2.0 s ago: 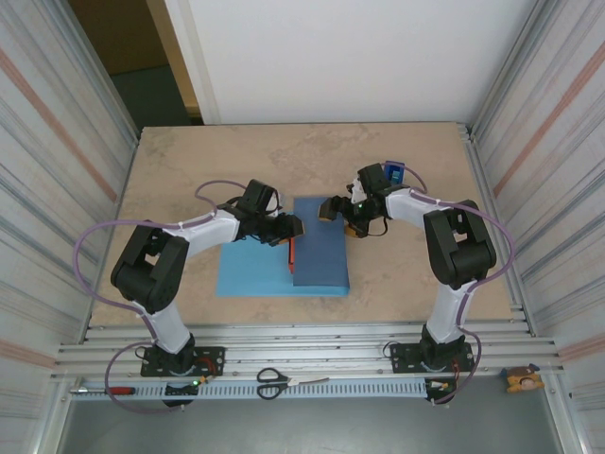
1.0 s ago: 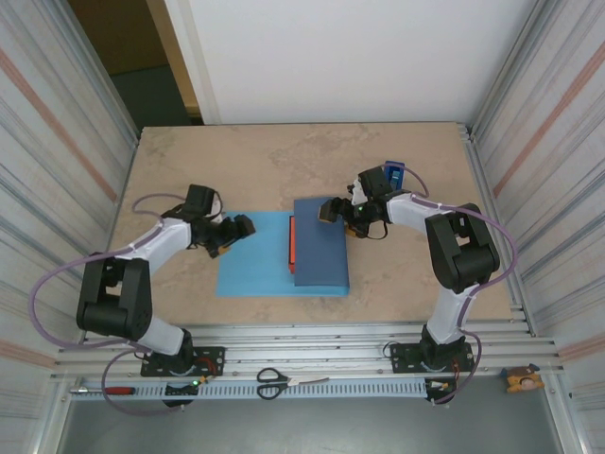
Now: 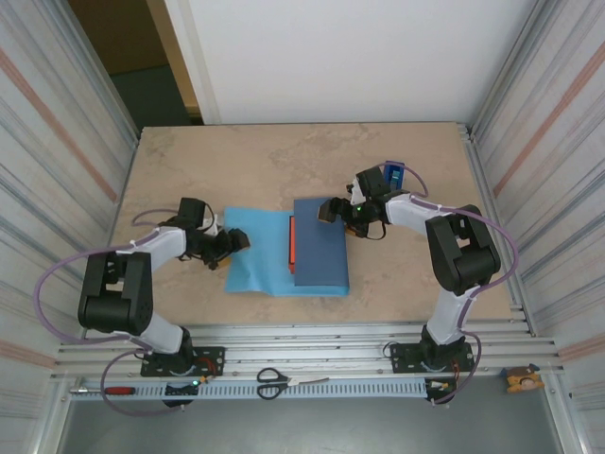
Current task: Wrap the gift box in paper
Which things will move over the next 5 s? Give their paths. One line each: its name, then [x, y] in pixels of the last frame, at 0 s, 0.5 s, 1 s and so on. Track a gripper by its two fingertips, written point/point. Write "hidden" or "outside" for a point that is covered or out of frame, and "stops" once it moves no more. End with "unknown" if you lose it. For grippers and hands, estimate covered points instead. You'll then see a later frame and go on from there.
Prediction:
robot's left gripper: [232, 258]/[248, 246] [240, 244]/[255, 232] [215, 275]/[235, 260] [224, 286]/[244, 272] [237, 260]/[254, 246] [241, 247]/[252, 236] [243, 257]/[253, 245] [242, 252]/[252, 238] [241, 248]/[247, 237] [245, 254]/[249, 248] [242, 256]/[247, 251]

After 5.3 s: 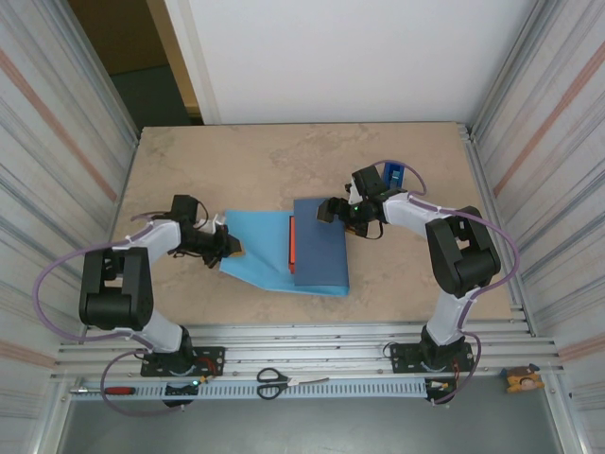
blue wrapping paper: [287, 249] [291, 241] [303, 245] [312, 246] [318, 246] [320, 246] [322, 247] stops
robot's left gripper: [245, 252]/[245, 252] [258, 238]/[258, 237] [282, 237]/[283, 237] [305, 244]/[305, 244] [314, 249]/[314, 249] [317, 253]/[318, 253] [318, 252]/[324, 252] [323, 252]/[330, 251] [323, 252]/[334, 251] [323, 252]/[339, 248] [324, 252]/[339, 249]
robot's right gripper: [320, 219]/[342, 229] [318, 220]/[341, 229] [317, 220]/[340, 230] [316, 221]/[338, 230] [315, 222]/[338, 231] [316, 222]/[338, 231] [316, 222]/[338, 231] [324, 222]/[347, 233] [338, 214]/[362, 228] [343, 218]/[367, 232] [330, 231]/[354, 243]

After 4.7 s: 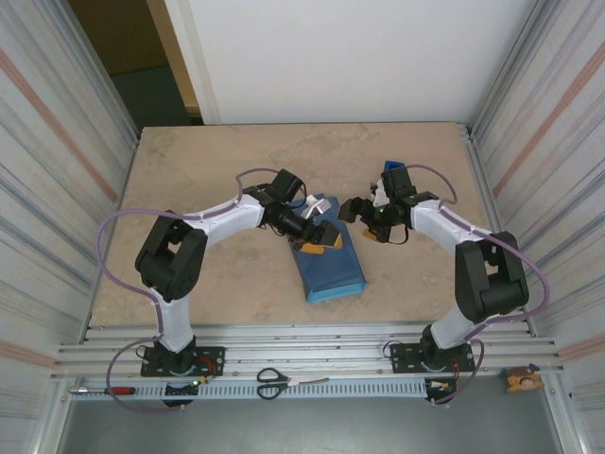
robot's left gripper: [323, 252]/[339, 248] [324, 252]/[339, 248] [323, 250]/[339, 247] [296, 222]/[315, 219] [280, 245]/[303, 237] [285, 245]/[305, 241] [289, 244]/[308, 241] stops
robot's right gripper: [340, 219]/[362, 232] [329, 233]/[351, 244] [330, 234]/[347, 243] [330, 234]/[346, 243] [325, 236]/[341, 245] [325, 236]/[342, 246] [329, 237]/[349, 249] [326, 235]/[347, 246] [326, 240]/[344, 248] stops

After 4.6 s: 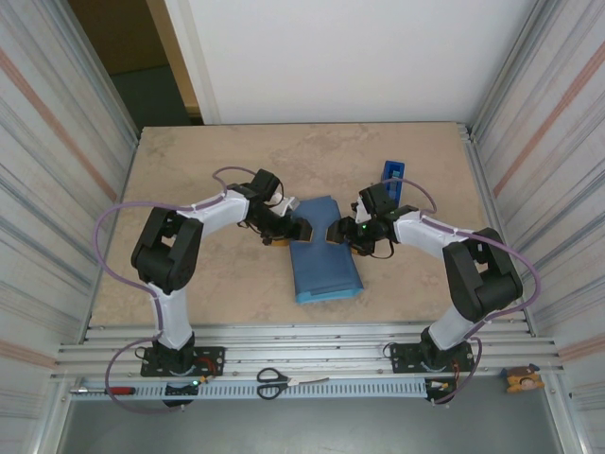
robot's right gripper: [328, 240]/[343, 247] [325, 239]/[340, 247] [323, 239]/[339, 247] [326, 232]/[347, 243] [329, 231]/[344, 240] [325, 233]/[342, 242] [326, 236]/[342, 245] [326, 233]/[349, 246] [318, 238]/[340, 250] [320, 237]/[341, 248] [331, 227]/[356, 240]

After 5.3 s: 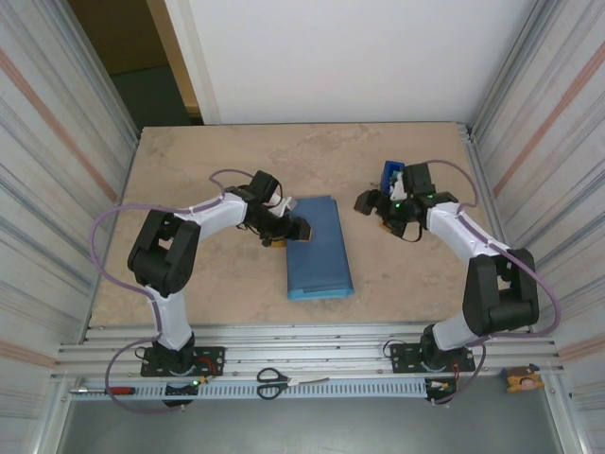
strip of clear tape: hidden [391, 192] [391, 192] [391, 192] [391, 192] [391, 193] [391, 196] [390, 203] [389, 209] stops
robot's right gripper: [357, 208]/[378, 223] [401, 185]/[409, 193] [394, 185]/[399, 191] [392, 189]/[396, 194] [392, 190]/[394, 193] [393, 189]/[393, 190] [393, 183]/[394, 183] [389, 205]/[389, 206] stops

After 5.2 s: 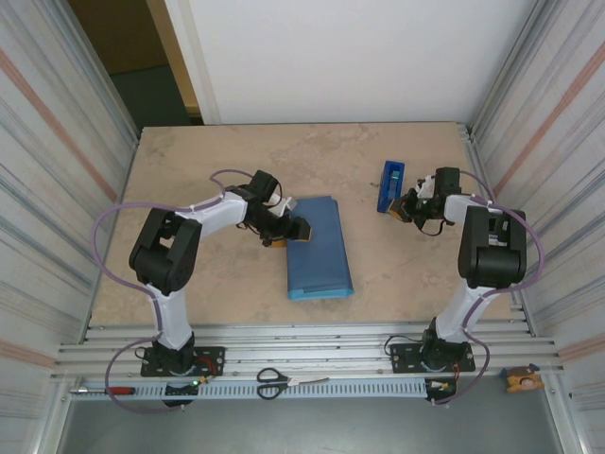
strip of clear tape: [389, 210] [389, 210] [391, 217] [384, 225] [356, 226] [339, 231] [336, 232] stops
robot's right gripper: [389, 210]/[389, 210] [391, 209]/[391, 210] [392, 214]/[393, 214] [388, 223]/[389, 223] [357, 225]/[357, 225] [339, 232]/[340, 232] [339, 237]/[340, 237] [338, 237]/[340, 238] [337, 237]/[339, 237] [335, 237]/[339, 237] [330, 236]/[339, 234]

